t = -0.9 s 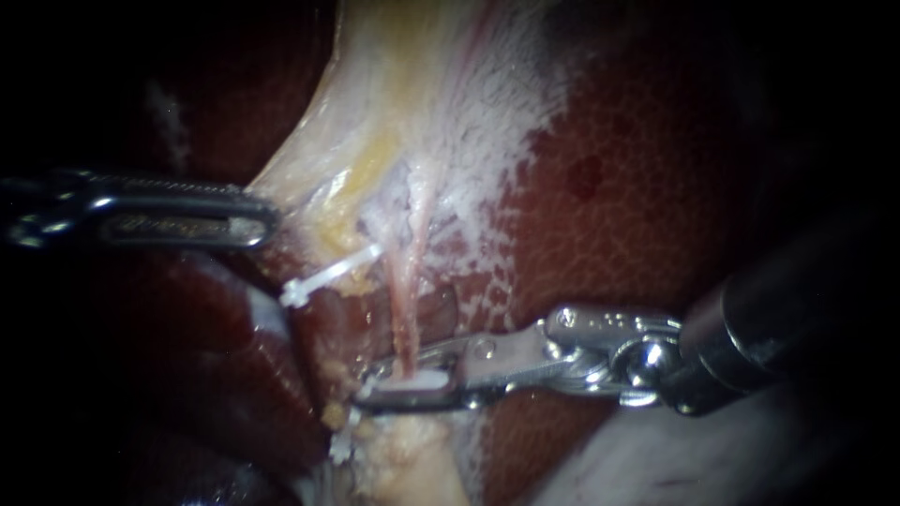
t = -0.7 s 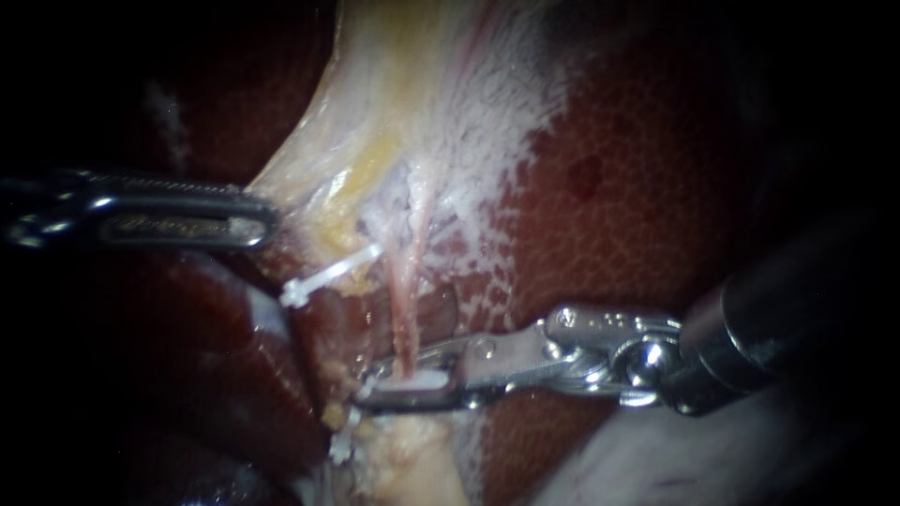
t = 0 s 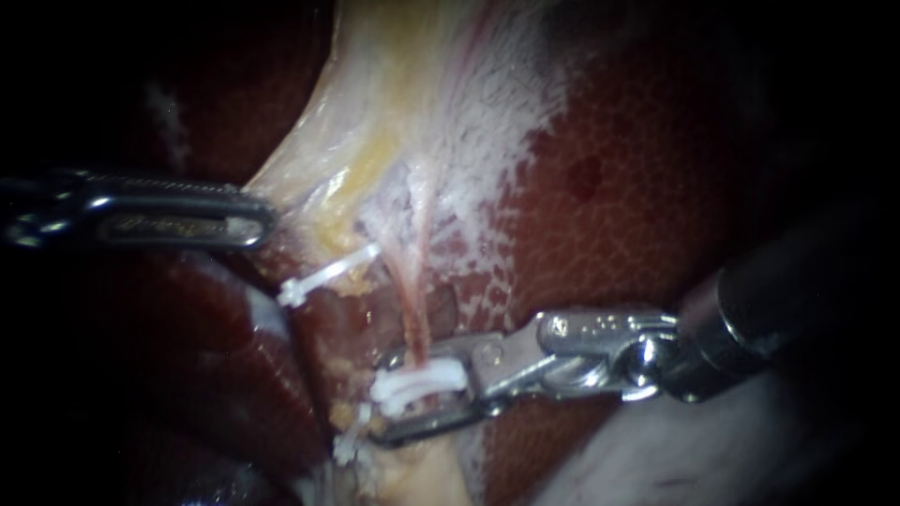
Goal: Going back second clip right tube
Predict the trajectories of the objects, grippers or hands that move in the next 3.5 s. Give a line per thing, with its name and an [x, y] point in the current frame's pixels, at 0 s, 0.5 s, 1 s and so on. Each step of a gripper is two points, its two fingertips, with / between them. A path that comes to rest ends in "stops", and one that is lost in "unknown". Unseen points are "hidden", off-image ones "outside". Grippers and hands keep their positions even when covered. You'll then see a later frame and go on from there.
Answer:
gallbladder: [380, 138] [378, 138] [374, 138] [374, 138] [375, 136] [386, 137] [399, 140] [407, 142]
white surgical clip: [326, 274] [325, 274] [319, 273] [319, 273] [321, 268] [343, 275] [378, 280] [396, 281]
white surgical clip: [419, 377] [419, 374] [418, 374] [418, 373] [422, 369] [429, 369] [436, 370] [440, 371]
thin pink tube: [415, 325] [415, 325] [413, 323] [413, 323] [420, 320] [429, 320] [438, 322] [446, 323]
left gripper: [273, 211]/[269, 235] [269, 211]/[264, 235] [263, 209]/[257, 233] [264, 208]/[259, 231] [268, 201]/[263, 225] [300, 214]/[291, 239] [339, 227]/[330, 251] [358, 230]/[348, 253]
right gripper: [377, 358]/[374, 437] [392, 332]/[394, 422] [484, 308]/[487, 406] [528, 270]/[530, 371] [537, 265]/[539, 367] stops

